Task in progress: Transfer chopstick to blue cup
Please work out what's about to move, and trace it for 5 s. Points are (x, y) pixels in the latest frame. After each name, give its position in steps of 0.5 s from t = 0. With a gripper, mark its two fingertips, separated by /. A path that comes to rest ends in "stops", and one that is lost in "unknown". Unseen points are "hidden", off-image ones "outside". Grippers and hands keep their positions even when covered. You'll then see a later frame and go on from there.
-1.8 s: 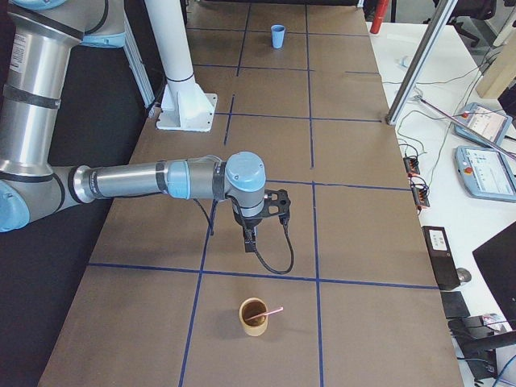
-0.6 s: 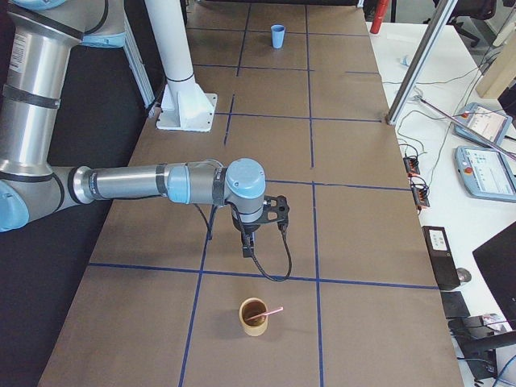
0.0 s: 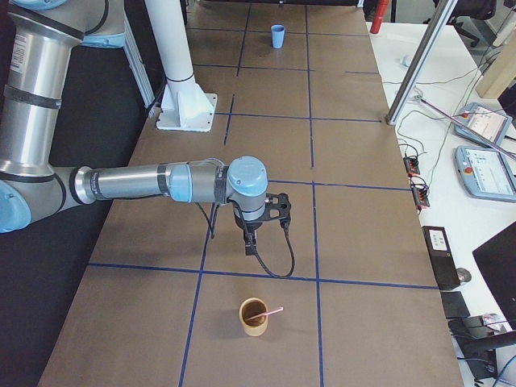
blue cup: (277, 36) (277, 36) (277, 36) (280, 37) (278, 57) (276, 80) (275, 100) (274, 102) stops
left gripper: (250, 256)/(251, 250) (253, 253)/(254, 247) (256, 250)/(257, 244) (256, 250)/(257, 244) (256, 250)/(257, 244) (255, 249)/(256, 244) (255, 249)/(256, 243) (255, 248)/(256, 243) (256, 248)/(257, 242) (256, 262)/(256, 256) (255, 287)/(255, 281)
right gripper: outside outside (277, 28)/(277, 25) (280, 30)/(280, 26) (278, 50)/(278, 47) (276, 72)/(276, 69) (274, 93)/(274, 89) (273, 95)/(273, 91) (271, 97)/(271, 93) (274, 94)/(274, 90) (280, 87)/(279, 83)

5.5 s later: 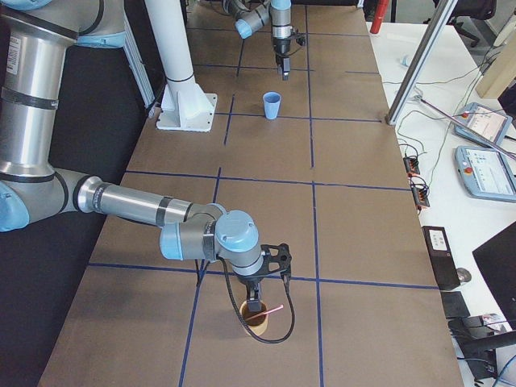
pink chopstick: (264, 314) (264, 314) (264, 314) (264, 314) (264, 315) (261, 313) (258, 311) (269, 251) (284, 178) (298, 105) (289, 96)
left gripper: (254, 311)/(254, 305) (255, 319)/(256, 312) (257, 327)/(258, 319) (258, 335)/(259, 327) (261, 332)/(262, 323) (261, 324)/(263, 315) (260, 315)/(263, 306) (270, 255)/(272, 248) (283, 185)/(283, 178) (295, 114)/(294, 109) (288, 101)/(287, 97)
right gripper: (285, 80)/(284, 76) (285, 79)/(284, 75) (285, 79)/(284, 75) (285, 78)/(284, 74) (285, 78)/(284, 74) (285, 77)/(283, 73) (285, 77)/(283, 73) (286, 71)/(285, 67) (288, 65)/(287, 61) (290, 58)/(289, 55) (293, 53)/(292, 50)

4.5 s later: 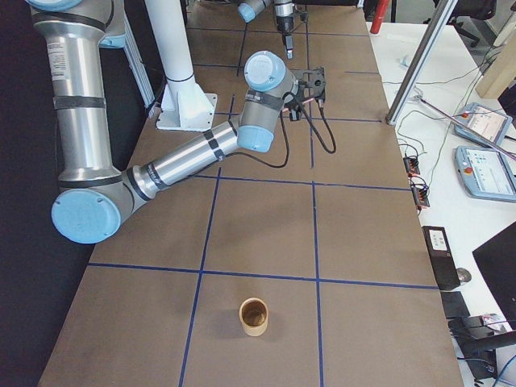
pink chopstick: (298, 105) (289, 96) (280, 86) (274, 85) (273, 91) (272, 97) hidden hidden (272, 102) stops
left gripper: (295, 114)/(294, 109) (288, 101)/(287, 97) (280, 89)/(279, 86) (276, 84)/(274, 82) (275, 89)/(273, 86) (271, 92)/(271, 87) (289, 130)/(290, 126) (307, 178)/(309, 174) (321, 246)/(325, 241) (323, 279)/(329, 273) (317, 281)/(325, 276)
right gripper: (290, 58)/(289, 55) (293, 53)/(292, 50) (295, 48)/(294, 45) (297, 45)/(296, 42) (297, 46)/(296, 43) (297, 46)/(297, 43) (302, 37)/(302, 33) (306, 29)/(306, 26) outside outside outside

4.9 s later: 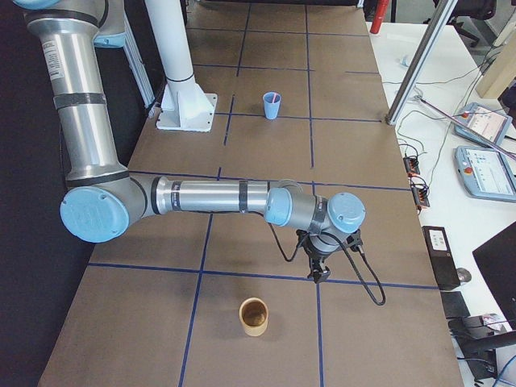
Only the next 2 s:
left gripper: (318, 282)/(326, 277) (315, 277)/(323, 272) (312, 273)/(321, 269) (310, 273)/(318, 269) (308, 273)/(315, 270)

